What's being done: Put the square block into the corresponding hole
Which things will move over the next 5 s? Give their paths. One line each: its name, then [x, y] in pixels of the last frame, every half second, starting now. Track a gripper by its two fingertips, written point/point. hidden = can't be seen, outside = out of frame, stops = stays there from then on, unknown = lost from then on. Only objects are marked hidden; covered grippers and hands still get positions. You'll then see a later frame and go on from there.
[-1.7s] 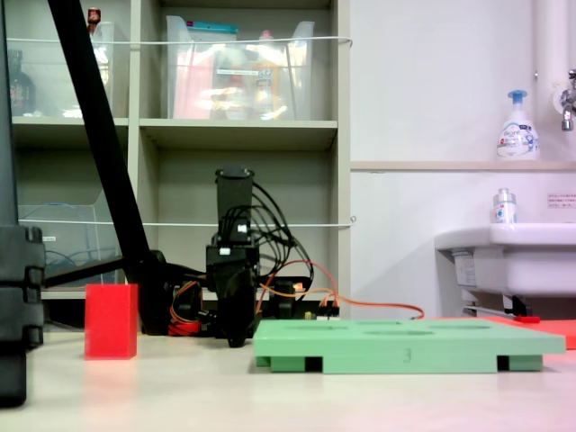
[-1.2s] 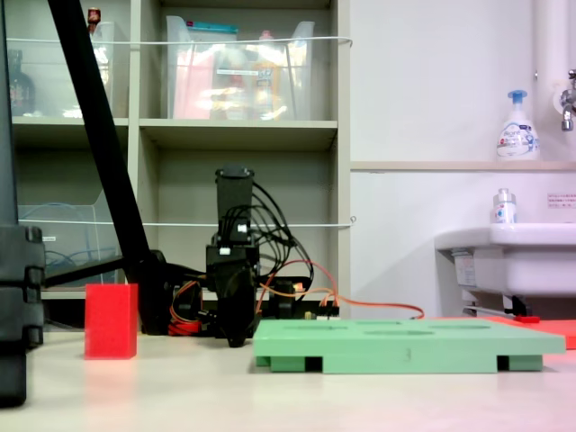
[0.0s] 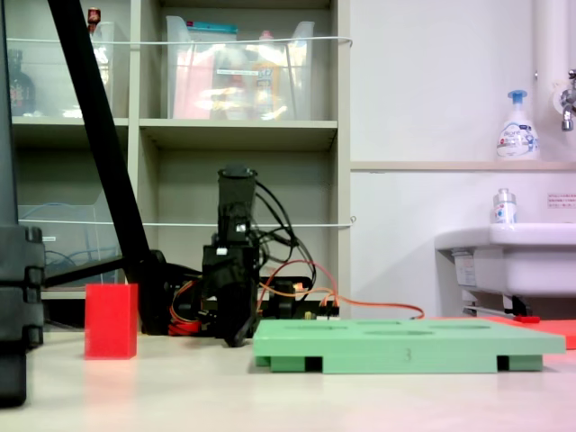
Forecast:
red square block: [111, 321] [111, 321] [111, 321] [111, 321] [111, 321] [111, 321] [111, 321] [111, 321] [113, 321] [127, 319] [130, 318]
black robot gripper: [230, 345]/[237, 345] [185, 288]/[216, 296] [140, 232]/[195, 247] [115, 226]/[184, 249] [95, 234]/[176, 265] [75, 242]/[167, 280] [68, 263]/[161, 298] [63, 288]/[156, 317] [66, 303]/[153, 324] [92, 317]/[156, 315] [105, 295]/[163, 296]

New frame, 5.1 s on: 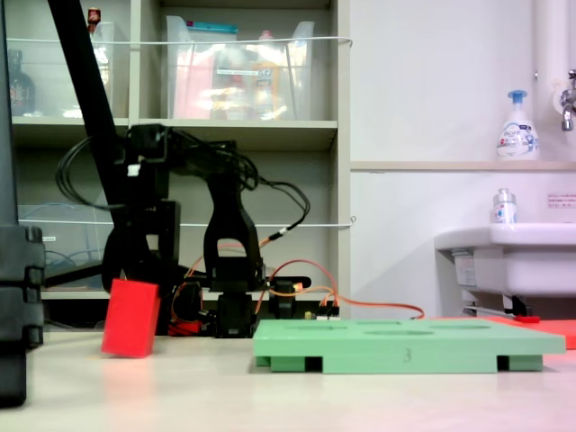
red square block: [131, 318] [127, 320] [128, 320] [130, 320] [131, 320] [131, 320] [131, 320] [131, 320] [131, 320] [161, 300] [192, 279]
black robot gripper: [108, 290]/[165, 291] [131, 275]/[183, 280] [119, 269]/[181, 281] [106, 263]/[179, 283] [89, 246]/[171, 278] [91, 247]/[171, 276] [108, 266]/[180, 281] [88, 307]/[167, 311] [79, 315]/[162, 316] [119, 296]/[191, 299] [158, 277]/[220, 282]

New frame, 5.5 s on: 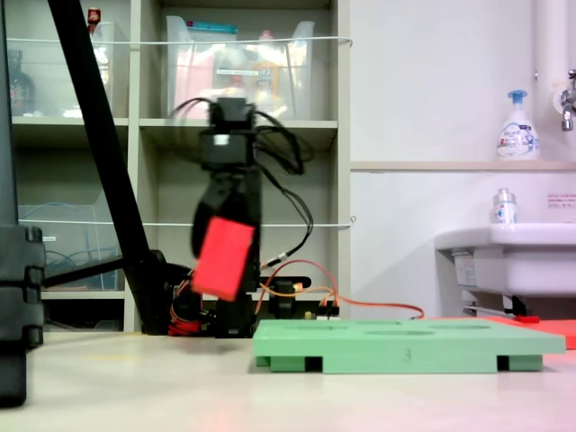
red square block: [223, 258] [274, 269] [325, 280] [375, 292] [380, 300] [384, 308] [382, 311] [379, 315] stops
black robot gripper: [197, 258]/[249, 265] [248, 268]/[300, 273] [298, 279]/[351, 282] [349, 289]/[401, 291] [354, 297]/[406, 300] [358, 305]/[411, 309] [281, 242]/[329, 262] [203, 179]/[246, 216] [162, 216]/[198, 269] [218, 345]/[225, 345] [218, 345]/[225, 345]

